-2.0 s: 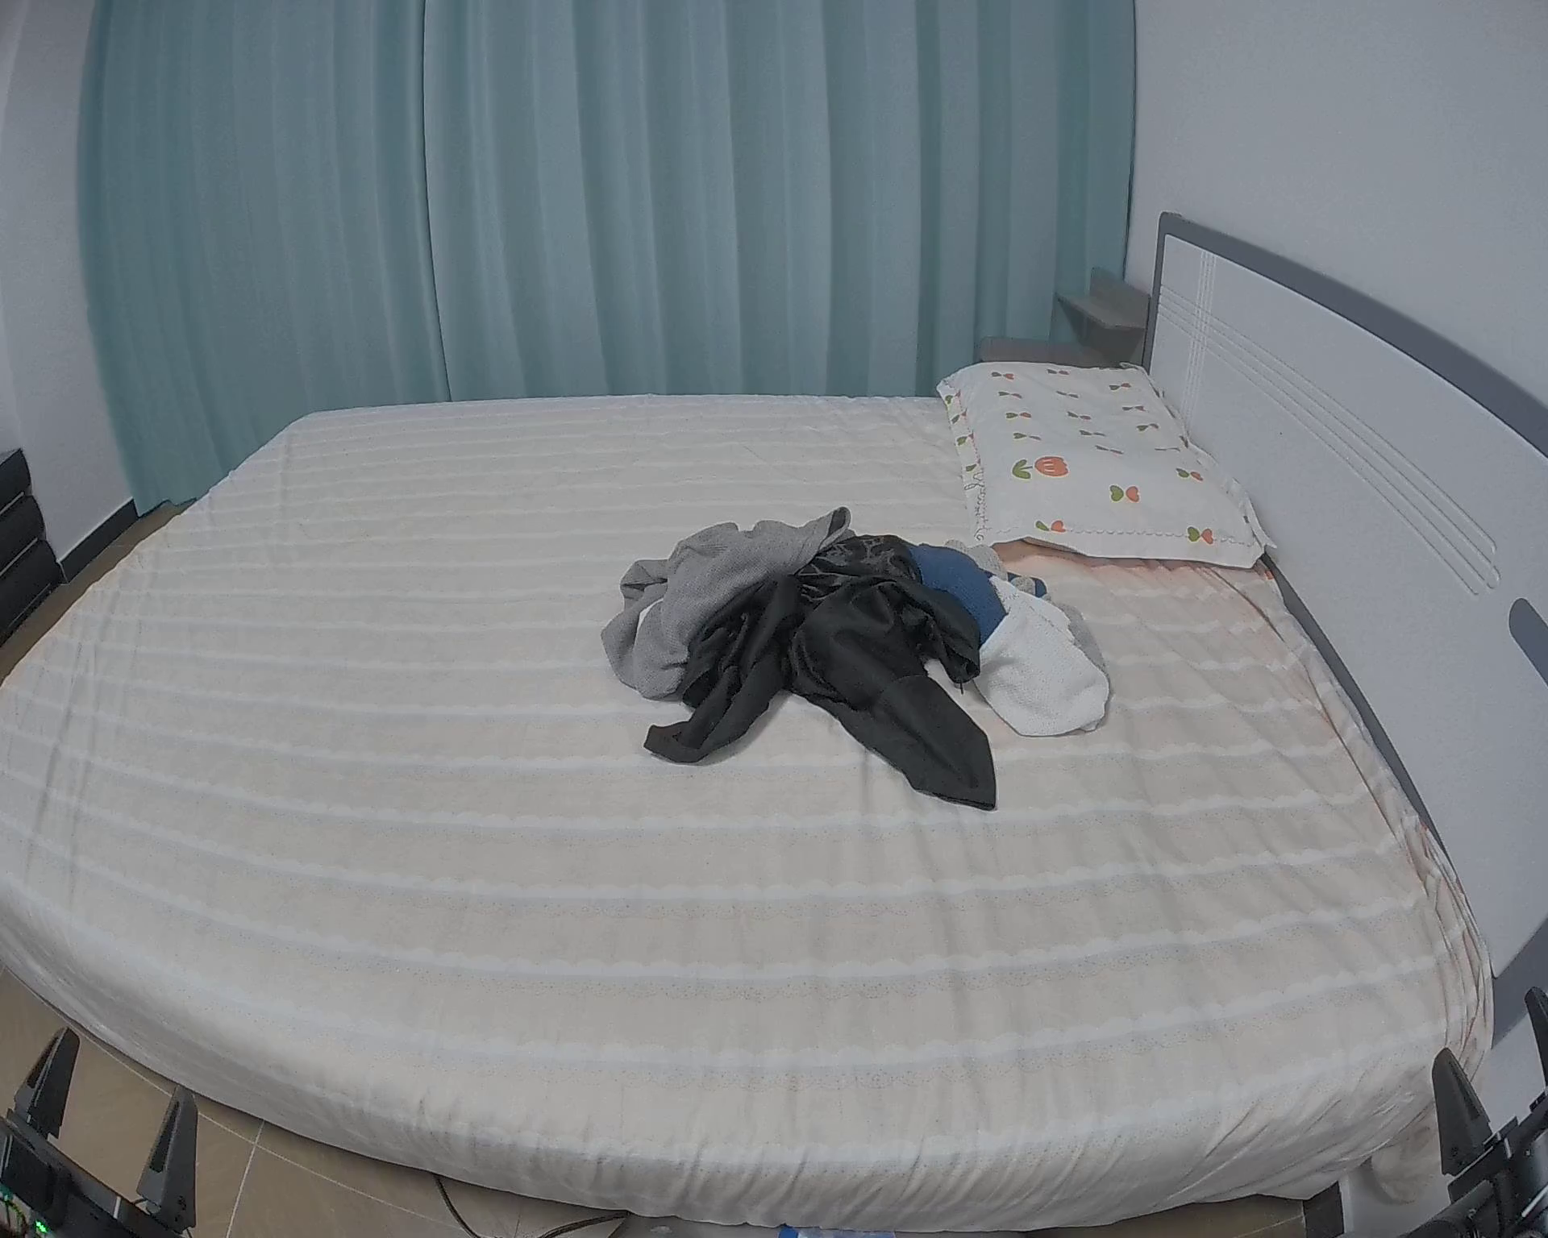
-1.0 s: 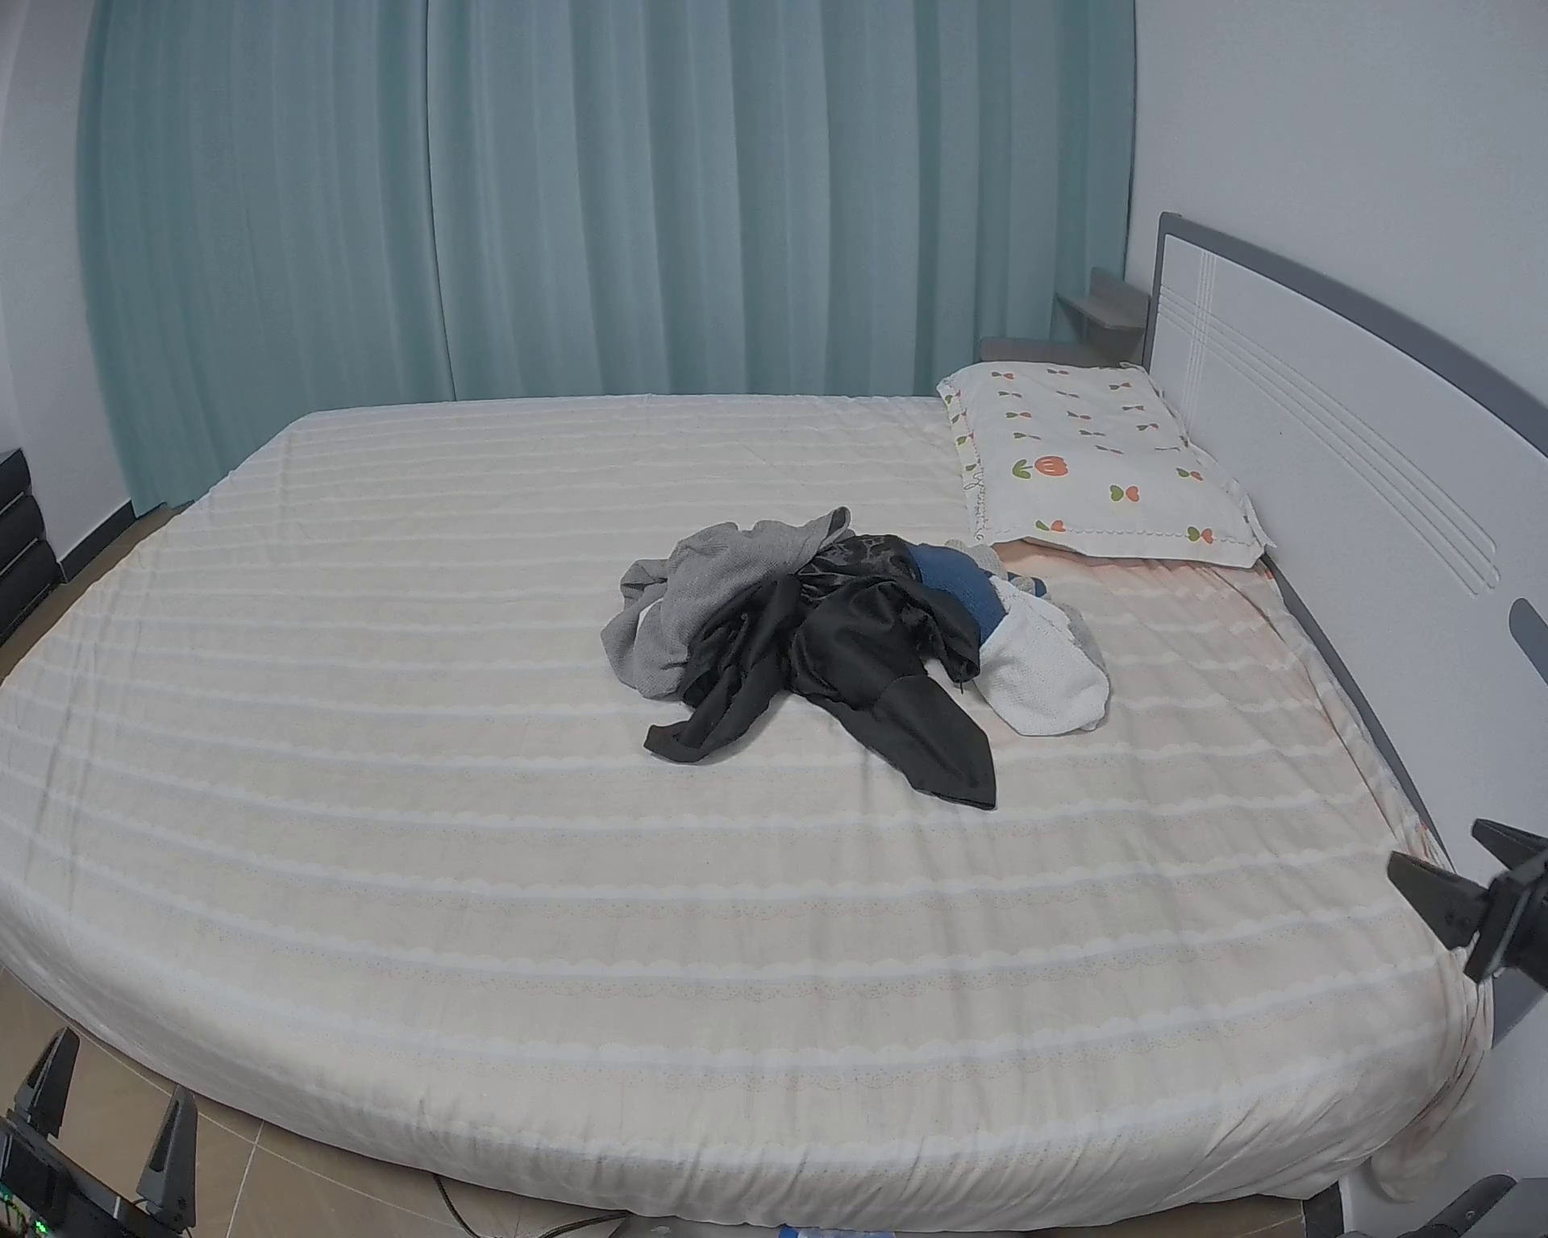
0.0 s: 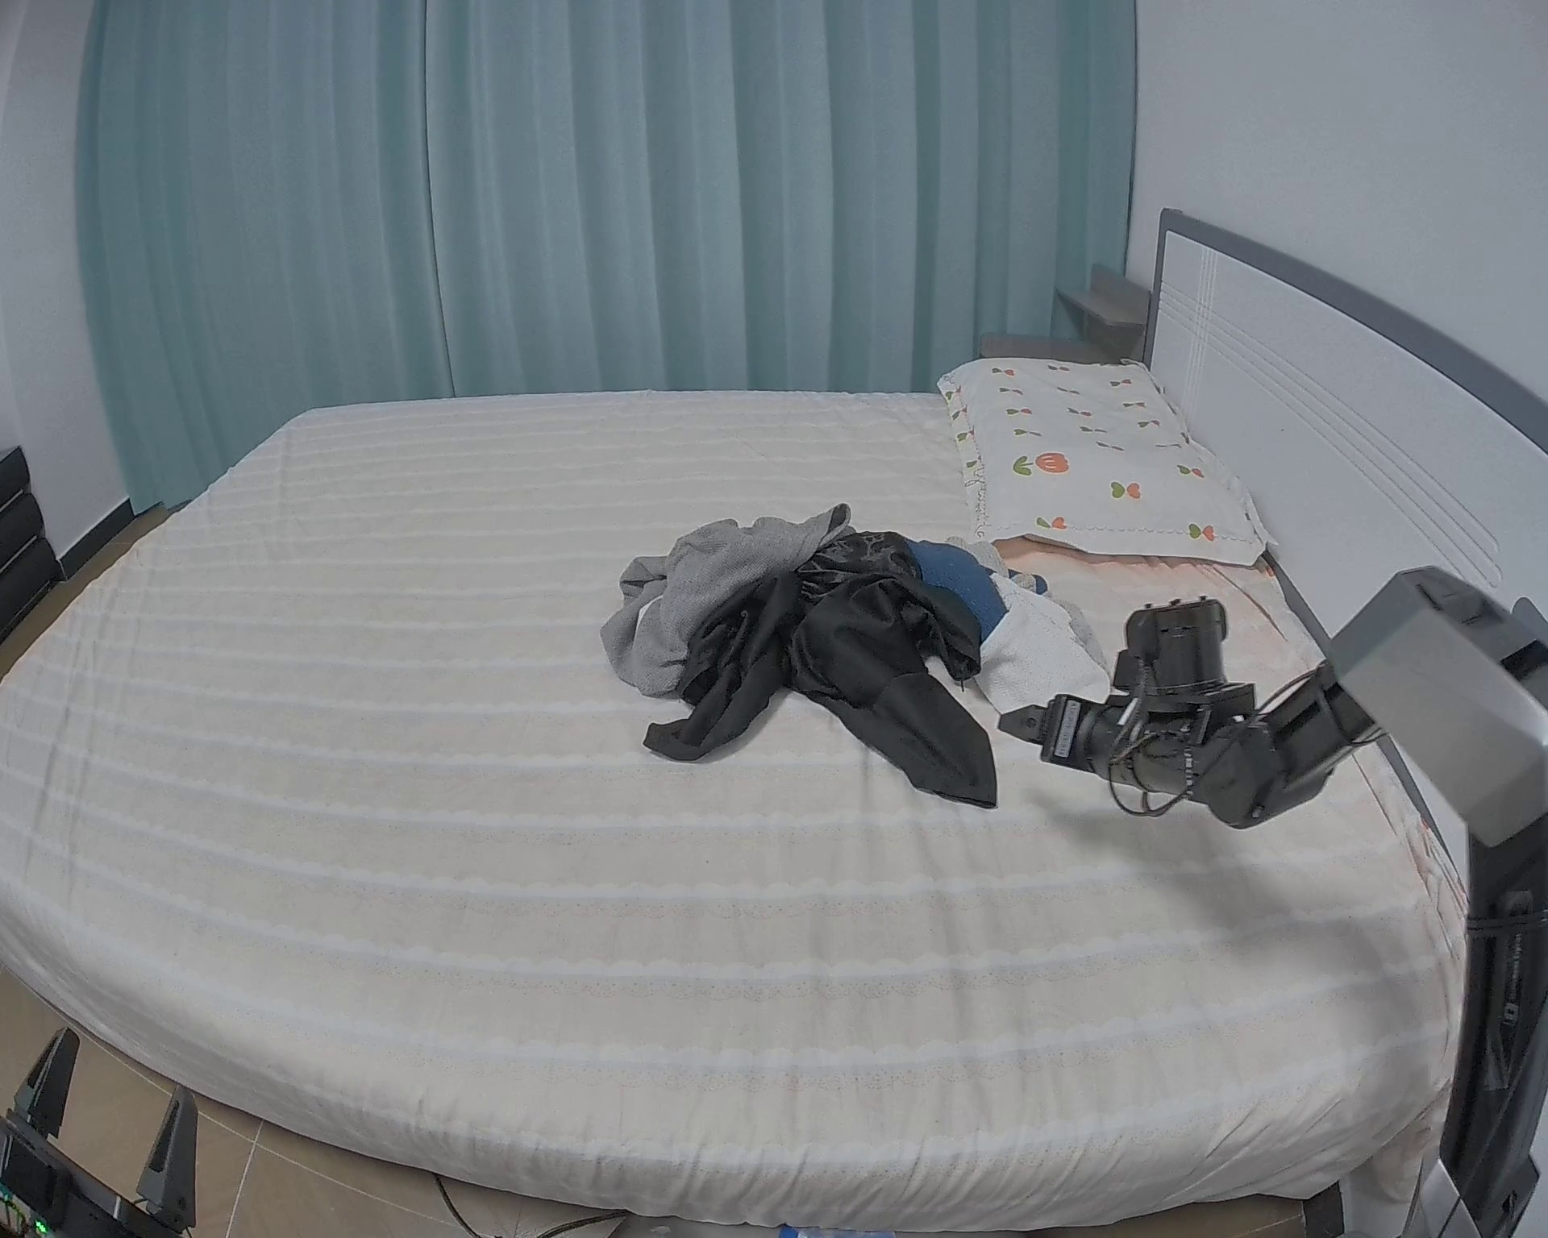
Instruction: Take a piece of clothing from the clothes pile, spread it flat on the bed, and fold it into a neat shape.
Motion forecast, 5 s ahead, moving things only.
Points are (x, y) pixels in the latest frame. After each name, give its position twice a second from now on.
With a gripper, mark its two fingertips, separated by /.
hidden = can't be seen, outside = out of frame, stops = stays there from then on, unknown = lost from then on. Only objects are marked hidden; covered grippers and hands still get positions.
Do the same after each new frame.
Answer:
black T-shirt: (837, 670) (838, 671) (839, 672) (840, 677) (844, 699) (891, 721) (910, 727) stops
robot's left gripper: (76, 1034)/(185, 1091) (76, 1034)/(185, 1091) (76, 1034)/(185, 1091) (76, 1034)/(185, 1091) (76, 1034)/(185, 1091) (76, 1034)/(185, 1092) (75, 1032)/(189, 1094) (44, 1004)/(144, 1060) (87, 923)/(199, 987) (293, 902)/(408, 963) (527, 852)/(643, 892)
robot's right gripper: (1008, 712)/(1096, 736) (905, 747)/(988, 771) (943, 764)/(950, 766) (974, 770)/(980, 773) (1024, 711)/(1029, 715) (1082, 628)/(1086, 633) (1104, 616)/(1108, 621) (1108, 619)/(1111, 624) (1102, 626)/(1106, 630) (1106, 623)/(1109, 628) (1098, 610)/(1102, 616)

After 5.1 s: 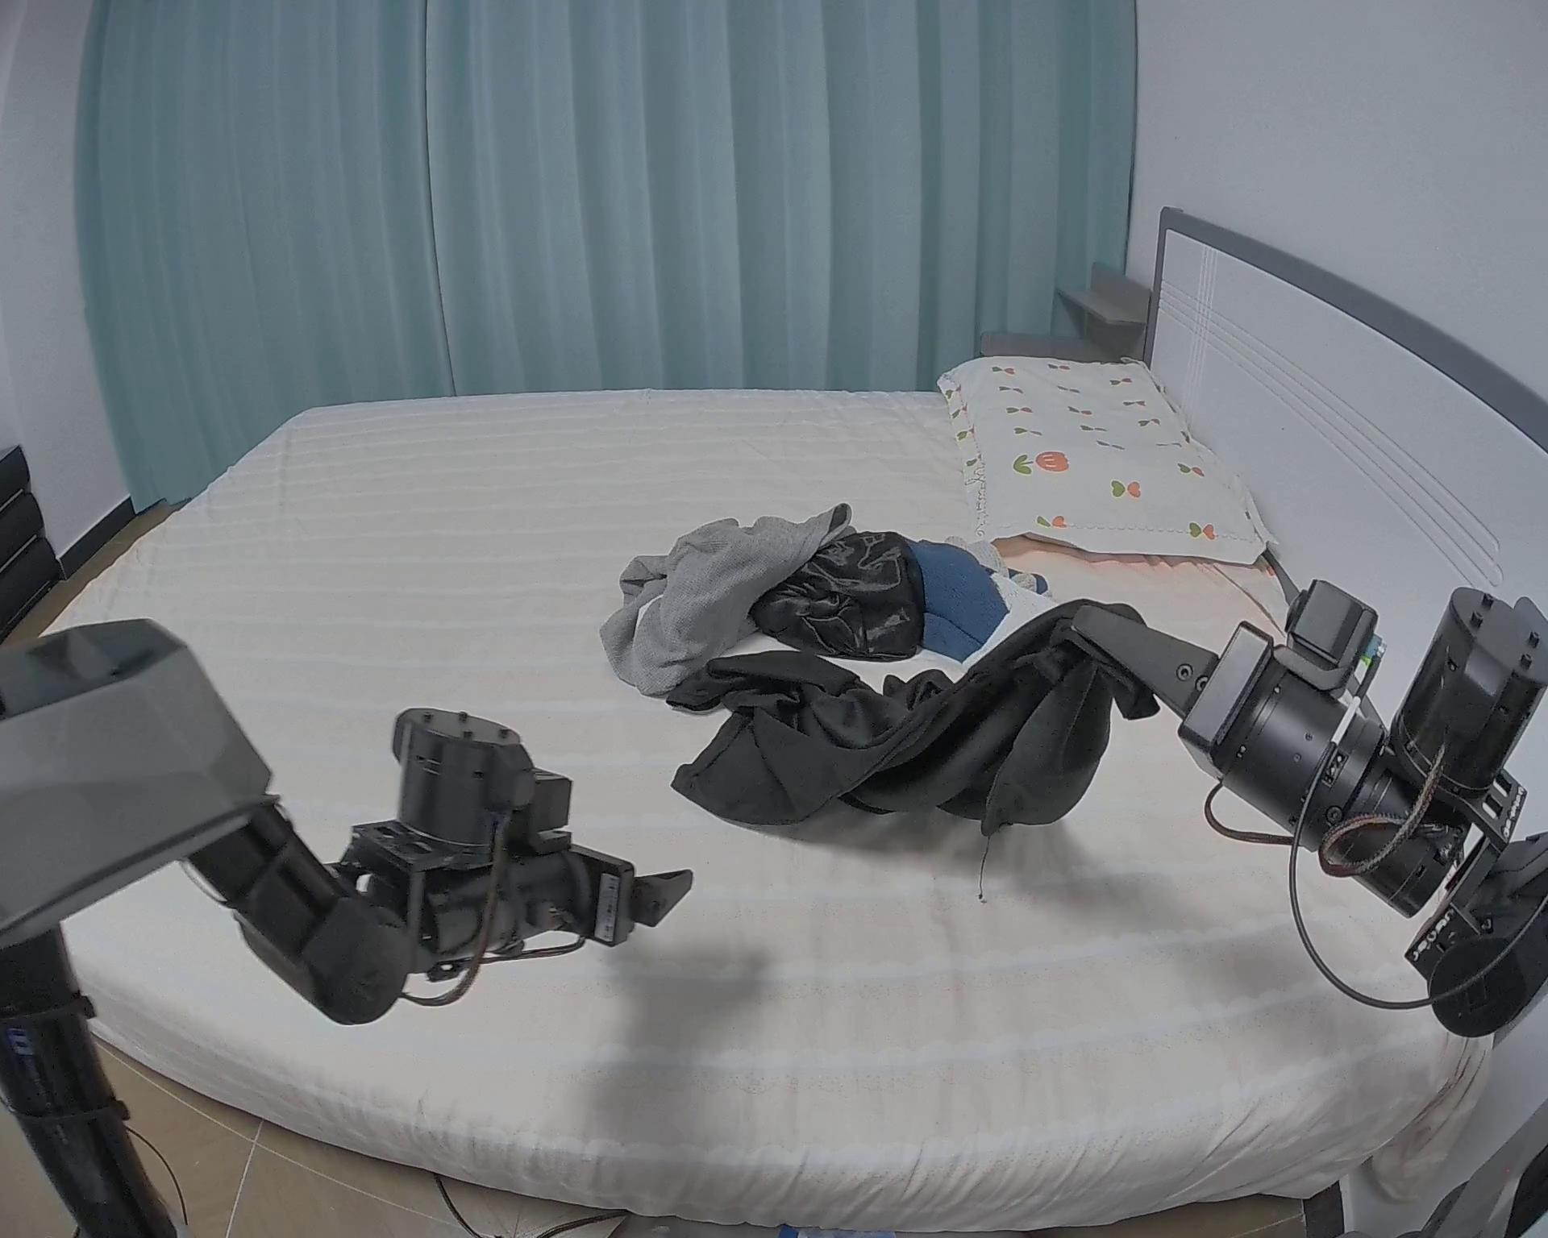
black T-shirt: (914, 730) (926, 700) (933, 697) (912, 736) (885, 767) (865, 779) (848, 784) (831, 768) (827, 762) (859, 769) (885, 771)
robot's left gripper: (565, 840)/(681, 877) (674, 833)/(783, 858) (712, 795)/(772, 804) (673, 796)/(680, 796) (582, 656)/(589, 653) (555, 692)/(562, 687) (568, 754)/(574, 749) (567, 766)/(572, 761) (560, 751)/(566, 746) (554, 751)/(559, 746) (548, 740)/(553, 735)
robot's right gripper: (1093, 602)/(1096, 607) (1060, 538)/(1064, 544) (1073, 511)/(1076, 518) (1069, 561)/(1073, 566) (1068, 528)/(1072, 533) (1060, 611)/(1065, 615) (1046, 639)/(1051, 643) (1038, 654)/(1044, 657) (1027, 662)/(1033, 666) (1036, 654)/(1041, 657) (1049, 639)/(1054, 642)

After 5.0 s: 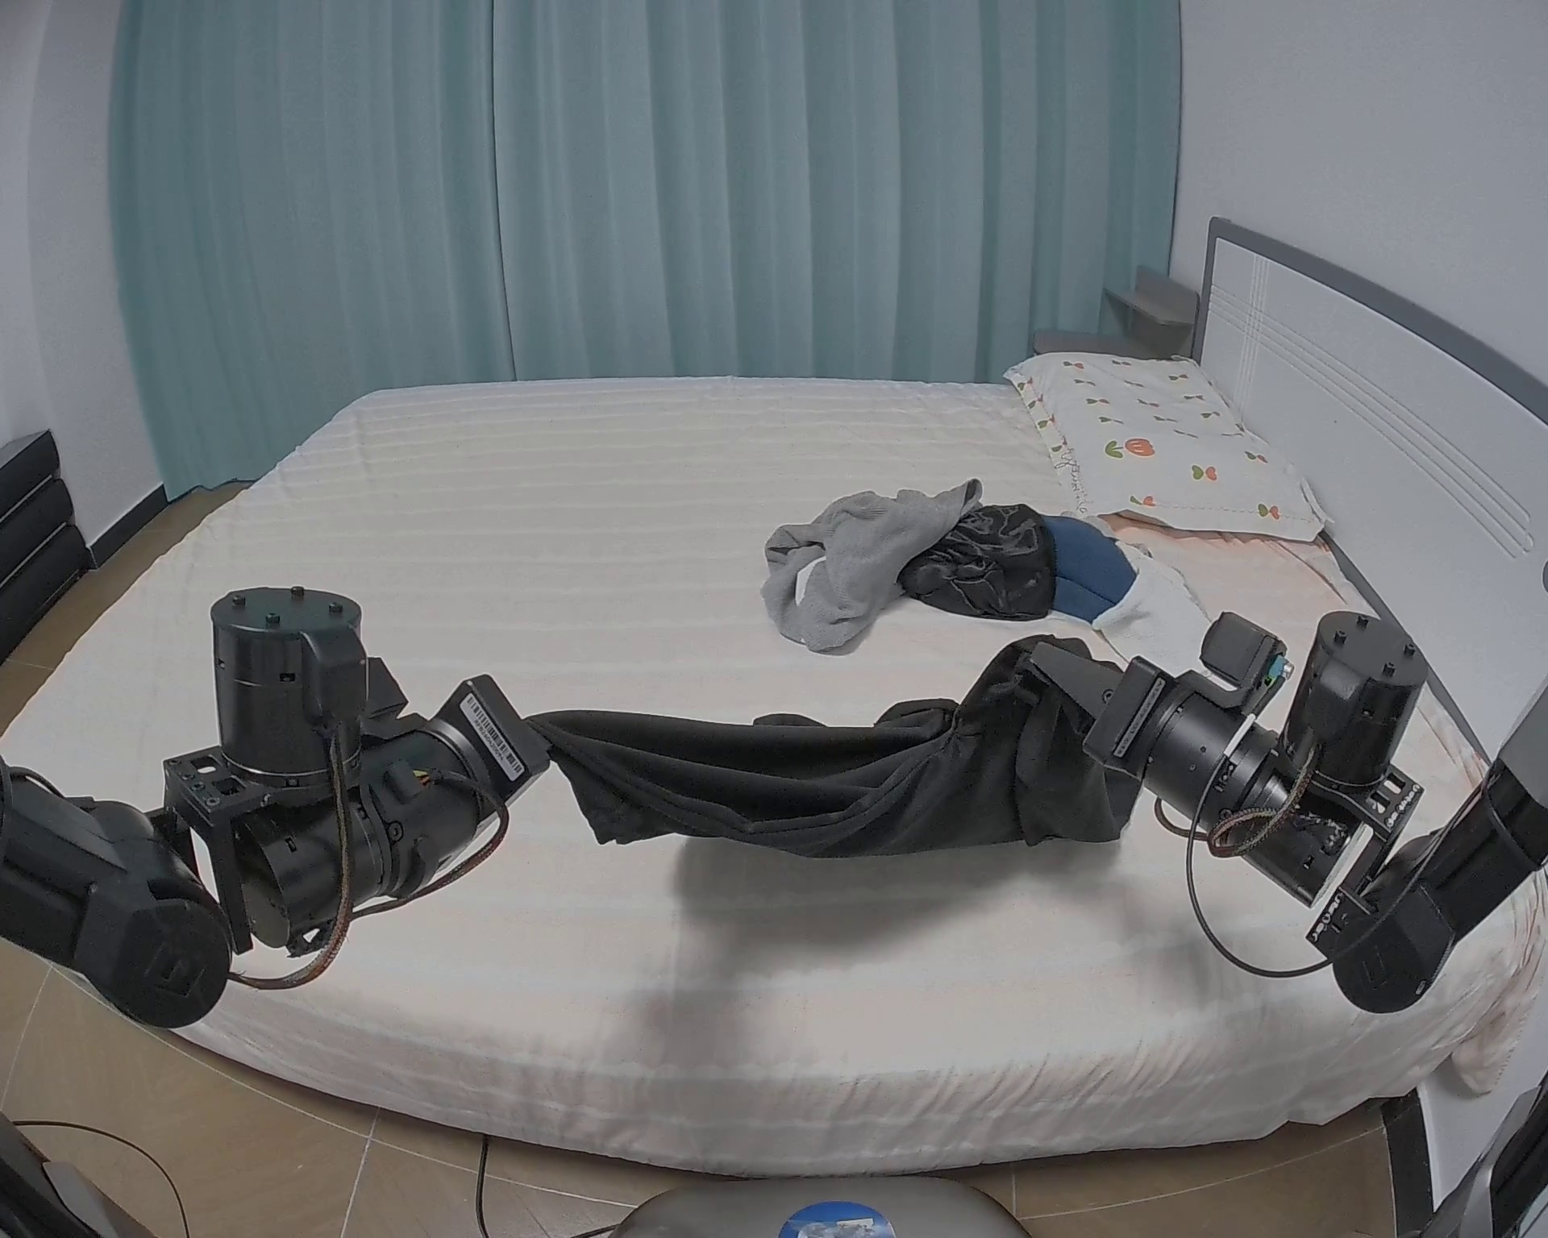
black T-shirt: (885, 771) (897, 773) (888, 785) (893, 804) (902, 810) (895, 793) (847, 771) (841, 749) (835, 727) (832, 753) (832, 851)
robot's left gripper: (548, 740)/(553, 735) (534, 722)/(539, 716) (512, 699)/(517, 693) (510, 701)/(515, 696) (511, 704)/(516, 699) (506, 716)/(511, 711) (441, 656)/(446, 650) (413, 518)/(418, 511) (496, 475)/(501, 469) (564, 509)/(568, 505) (613, 612)/(618, 608)
robot's right gripper: (1049, 639)/(1054, 642) (1060, 618)/(1066, 622) (1049, 614)/(1056, 617) (1080, 642)/(1085, 645) (1092, 631)/(1098, 634) (1109, 616)/(1115, 619) (1185, 524)/(1190, 529) (1245, 311)/(1248, 319) (1164, 333)/(1169, 339) (1106, 394)/(1112, 398) (1070, 543)/(1076, 547)

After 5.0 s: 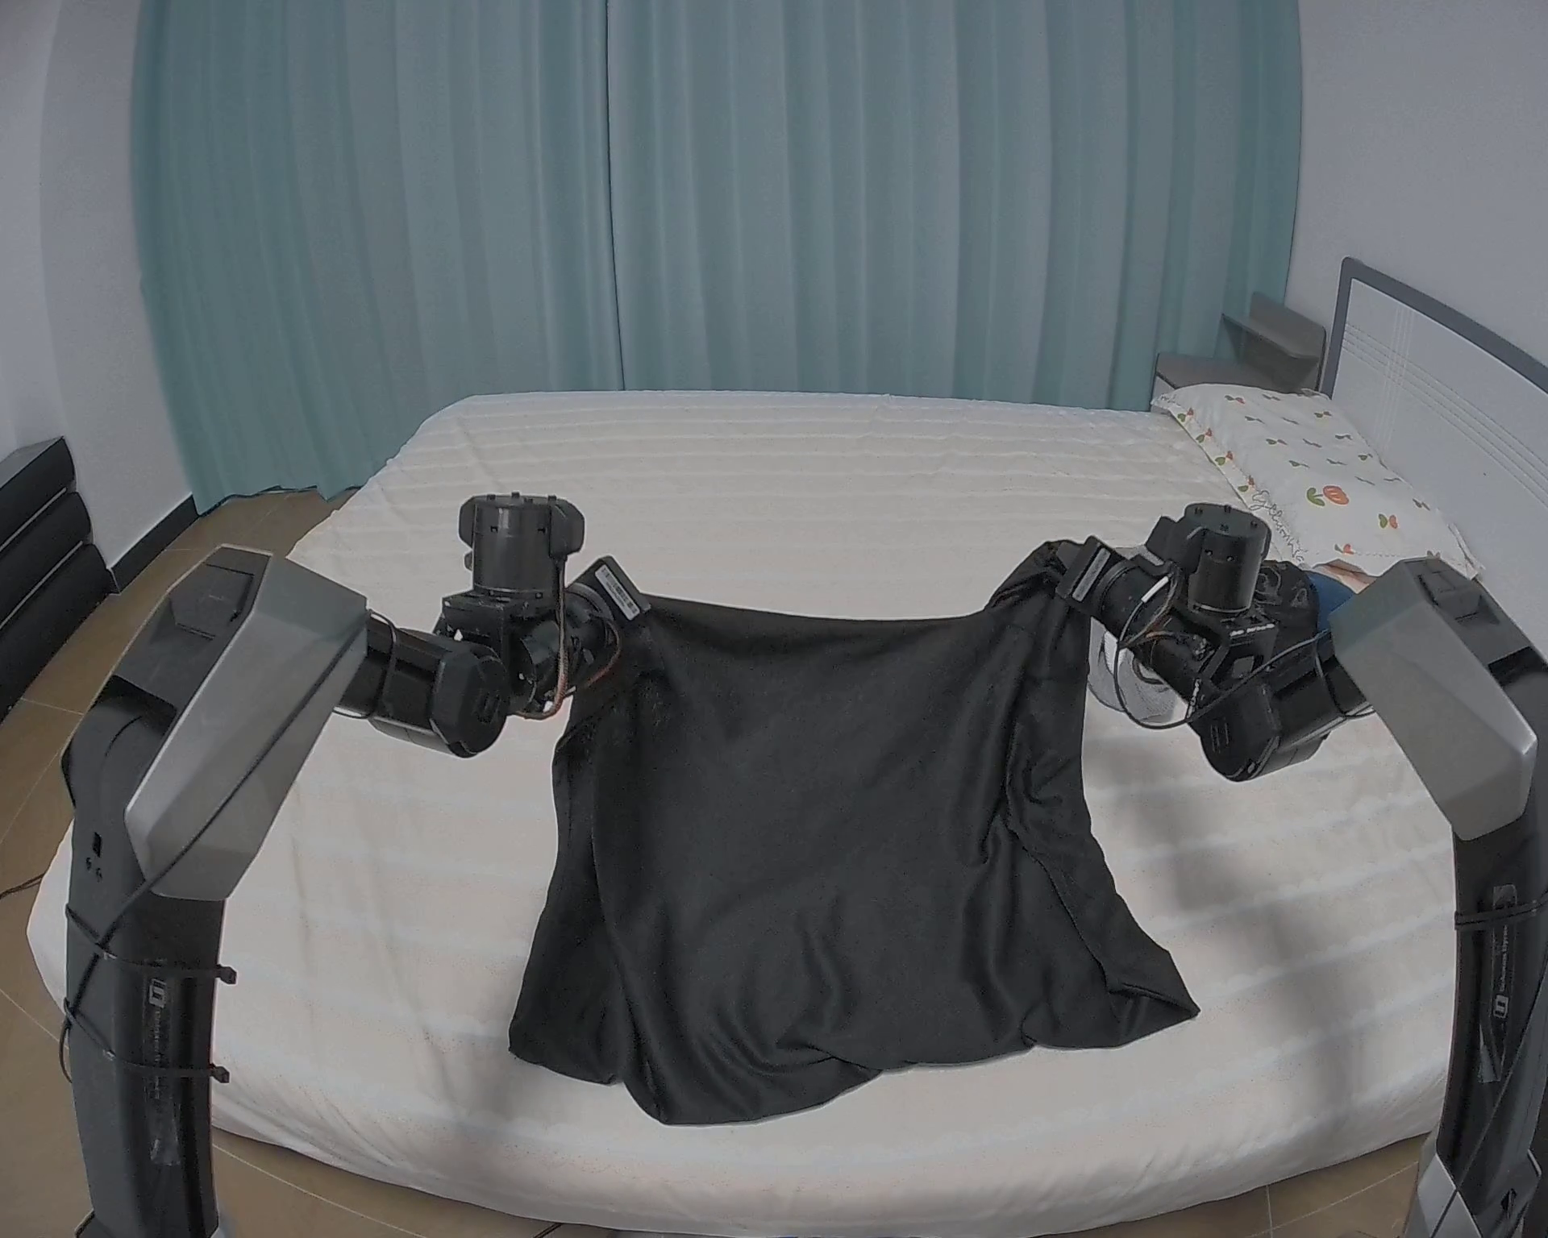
black T-shirt: (832, 851) (832, 892) (832, 895) (832, 895) (832, 893) (832, 877) (835, 839) stops
robot's left gripper: (613, 612)/(618, 608) (594, 729)/(655, 685) (537, 792)/(614, 732) (524, 810)/(581, 722) (498, 873)/(546, 776) (511, 932)/(570, 840) (494, 967)/(575, 896) (521, 967)/(600, 908) (544, 965)/(550, 961) (511, 961)/(518, 957) (500, 960)/(507, 956)
robot's right gripper: (1070, 543)/(1076, 547) (1017, 658)/(1083, 691) (1082, 672)/(1145, 721) (1062, 707)/(1123, 766) (1065, 781)/(1133, 838) (1081, 844)/(1152, 893) (1081, 847)/(1152, 895) (1082, 846)/(1153, 895) (1069, 851)/(1139, 900) (1004, 880)/(1079, 924) (1069, 823)/(1136, 875)

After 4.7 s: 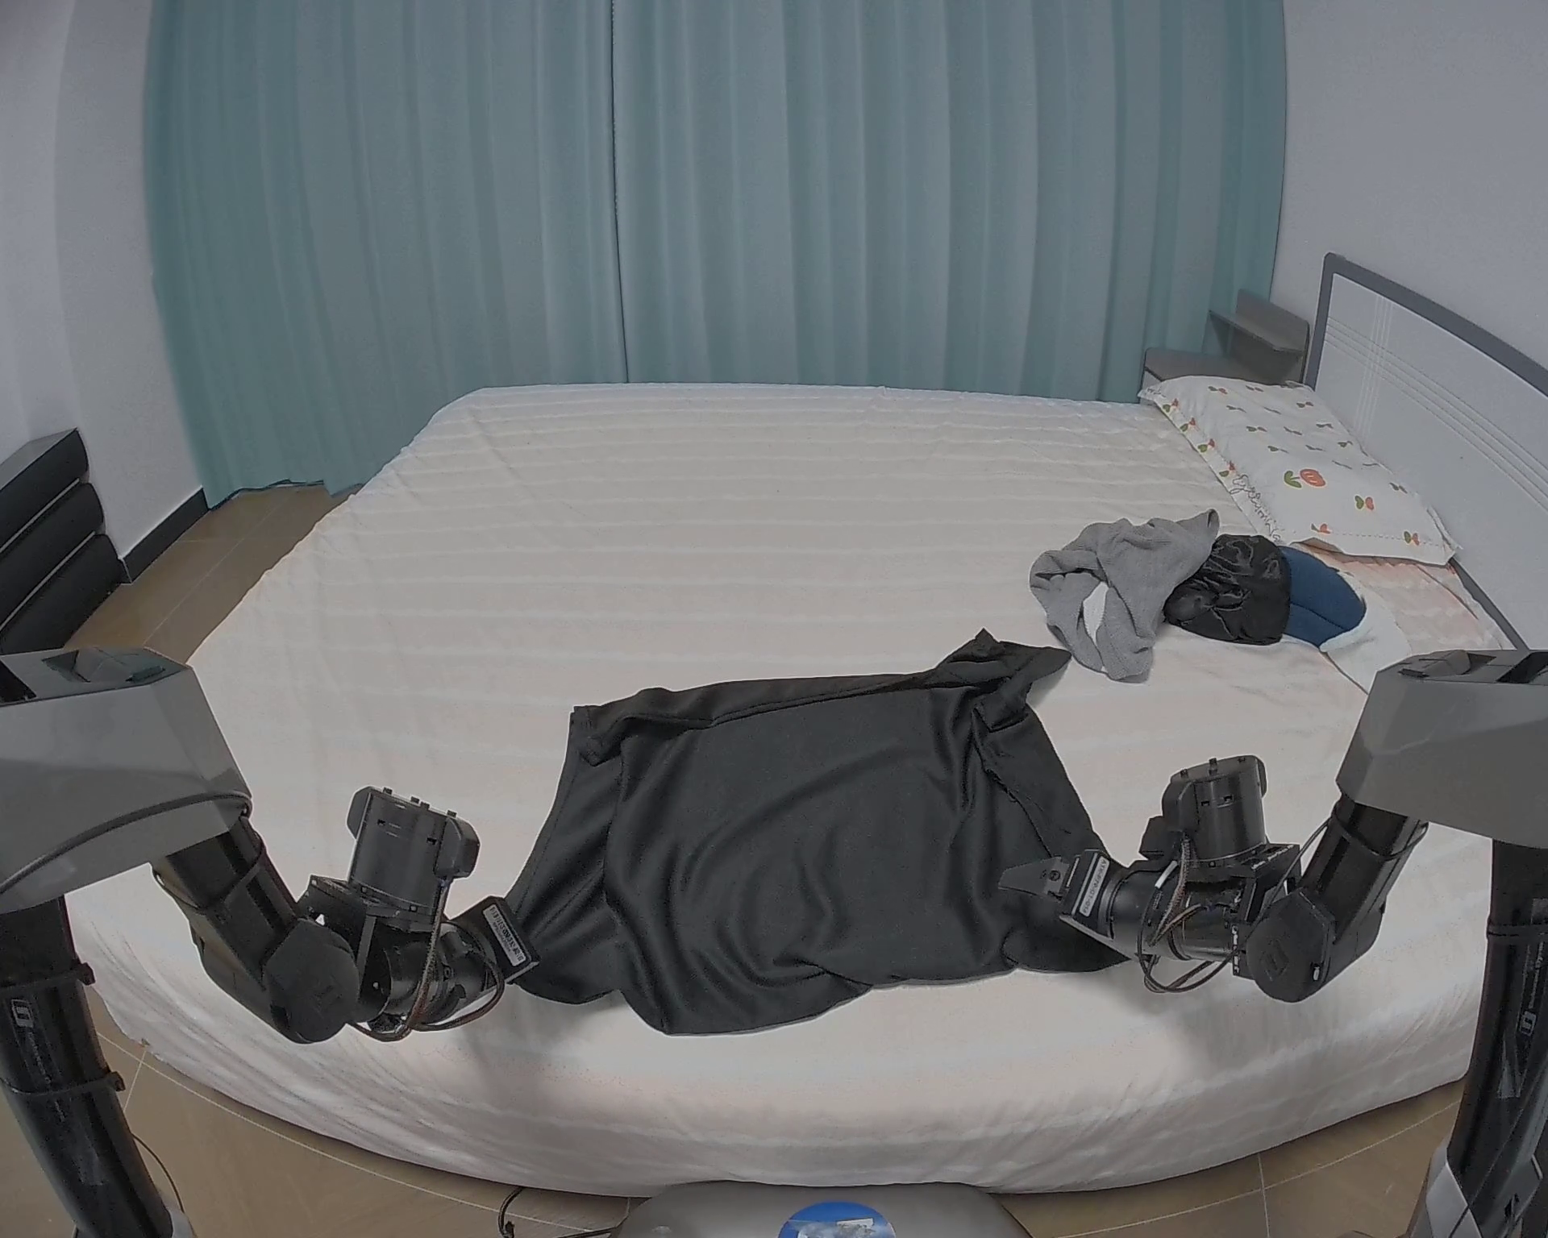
black T-shirt: (830, 837) (837, 838) (839, 839) (839, 836) (842, 815) (844, 781) (844, 785) (844, 786) stops
robot's left gripper: (505, 962)/(511, 958) (494, 957)/(501, 953) (488, 948)/(495, 944) (487, 938)/(493, 934) (470, 875)/(476, 870) (452, 850)/(456, 844) (452, 857)/(457, 851) (452, 862)/(457, 857) (452, 861)/(457, 856) (450, 867)/(455, 862) (434, 865)/(439, 860)
robot's right gripper: (1012, 865)/(1087, 911) (1123, 795)/(1184, 852) (1151, 794)/(1208, 850) (1162, 836)/(1170, 844) (1178, 749)/(1180, 753) (1162, 691)/(1164, 694) (1124, 673)/(1161, 729) (1097, 781)/(1146, 832) (1073, 817)/(1119, 855) (1095, 845)/(1098, 847) (1159, 846)/(1162, 849)

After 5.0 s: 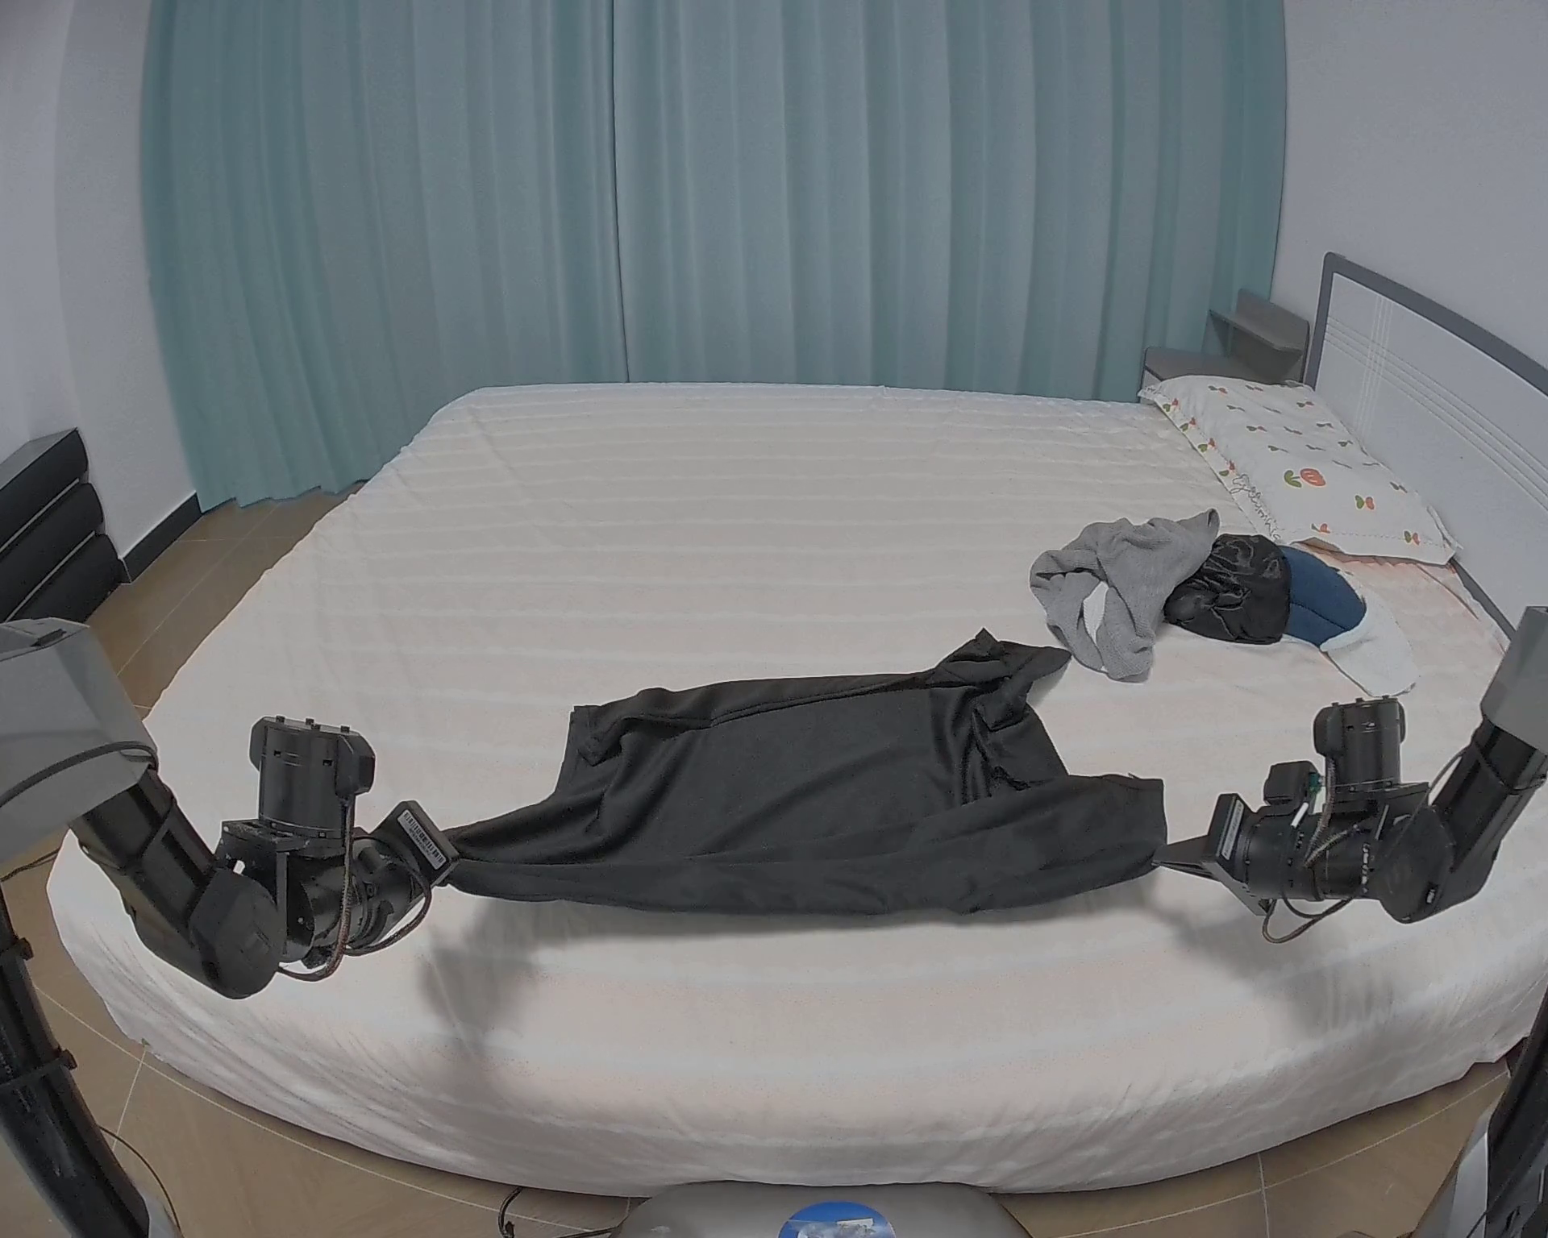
black T-shirt: (844, 798) (859, 846) (849, 890) (838, 901) (827, 912) (825, 914) (825, 914) (826, 921) (828, 938) (830, 955) (832, 960)
robot's left gripper: (434, 865)/(439, 860) (396, 902)/(402, 898) (393, 969)/(405, 962) (372, 999)/(465, 943) (408, 956)/(493, 883) (456, 970)/(534, 894) (456, 979)/(533, 902) (447, 977)/(522, 899) stops
robot's right gripper: (1159, 846)/(1162, 849) (1224, 899)/(1228, 902) (1243, 984)/(1247, 986) (1190, 952)/(1258, 983) (1139, 877)/(1208, 916) (1055, 884)/(1125, 933) (1044, 896)/(1117, 942) (1157, 835)/(1218, 892) (1175, 791)/(1226, 859) stops

